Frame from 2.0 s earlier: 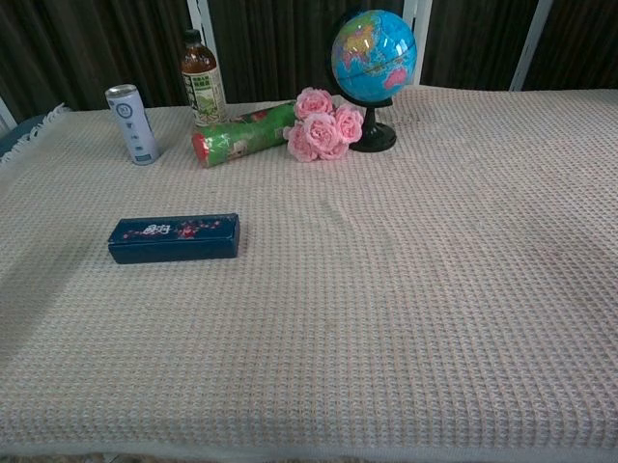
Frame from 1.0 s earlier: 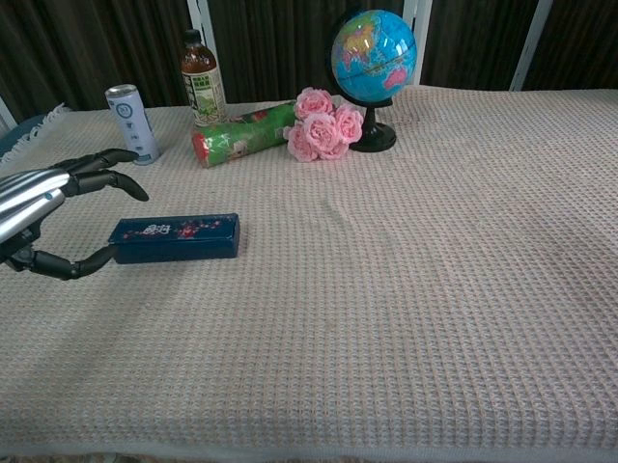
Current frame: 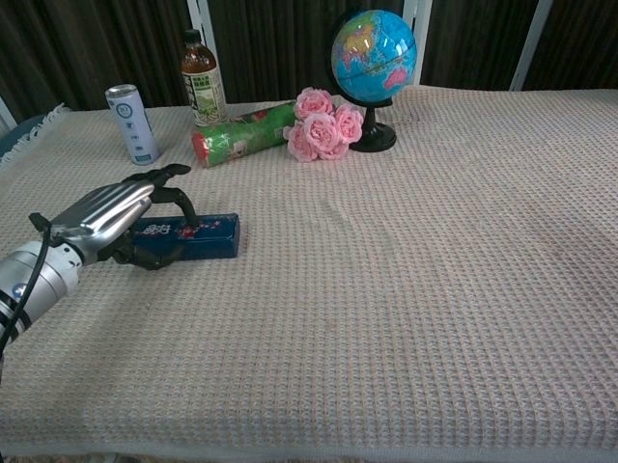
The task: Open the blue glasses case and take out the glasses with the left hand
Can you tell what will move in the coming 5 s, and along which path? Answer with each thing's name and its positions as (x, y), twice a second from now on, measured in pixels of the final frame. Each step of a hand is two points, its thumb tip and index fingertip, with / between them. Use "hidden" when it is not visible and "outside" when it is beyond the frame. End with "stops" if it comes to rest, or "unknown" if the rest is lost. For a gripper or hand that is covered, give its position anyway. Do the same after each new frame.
blue glasses case: (175, 238) (175, 238) (176, 236) (175, 230) (175, 228) (178, 223) (181, 220) (181, 221) (171, 227) (128, 245) (113, 264)
left robot hand: (182, 248)/(195, 227) (186, 242)/(192, 230) (188, 240)/(194, 229) (182, 231)/(188, 223) (182, 219)/(186, 211) (191, 192)/(198, 182) (197, 172)/(210, 146) (121, 205)/(148, 204) (87, 217)/(111, 234) (81, 258)/(105, 273) (97, 281)/(122, 292)

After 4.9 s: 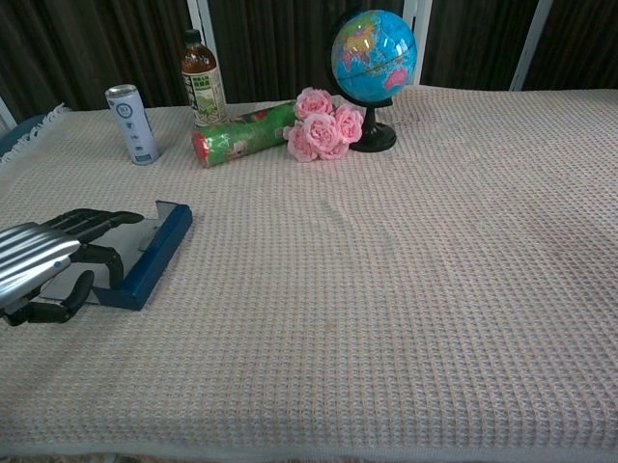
blue glasses case: (114, 258) (108, 287) (139, 320) (170, 315) (192, 300) (196, 293) stops
round wire-frame glasses: (141, 254) (148, 279) (167, 292) (190, 282) (198, 267) (195, 264) stops
left robot hand: (90, 273)/(116, 287) (125, 314)/(148, 312) (180, 326)/(208, 309) (206, 293)/(238, 280) (205, 261)/(241, 249) (189, 250)/(215, 230) (177, 247)/(196, 224) (171, 252)/(189, 231) (170, 251)/(186, 235) (170, 251)/(186, 235) (172, 253)/(190, 232)

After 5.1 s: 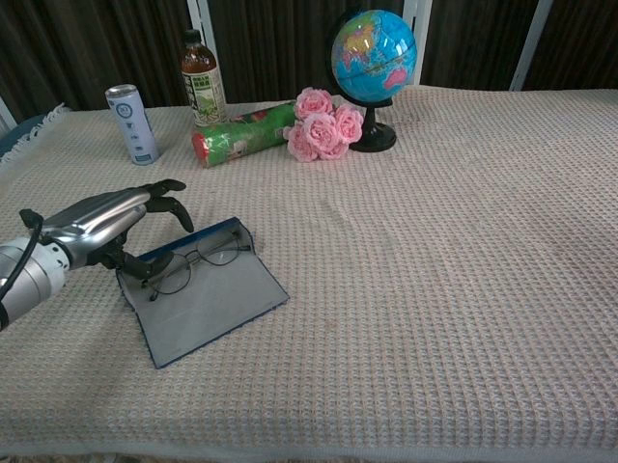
blue glasses case: (199, 289) (198, 289) (196, 289) (192, 290) (189, 292) (184, 287) (175, 273) (168, 254) (166, 250) (159, 243) (142, 214)
round wire-frame glasses: (195, 261) (195, 260) (192, 259) (191, 260) (191, 262) (190, 258) (185, 245) (181, 228) (195, 289) (208, 317) (208, 317)
left robot hand: (172, 254)/(191, 231) (171, 252)/(187, 234) (169, 252)/(184, 235) (168, 252)/(182, 237) (168, 253)/(181, 239) (168, 245)/(182, 232) (166, 227)/(180, 214) (161, 208)/(177, 193) (160, 204)/(174, 190) (149, 197)/(162, 185) (127, 171)/(135, 161)

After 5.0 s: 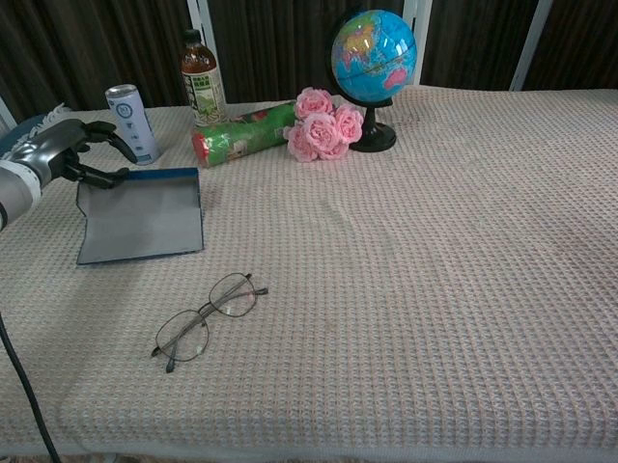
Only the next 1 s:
left robot hand: (127, 171)/(135, 161) (129, 175)/(128, 125) (0, 217)/(24, 171)

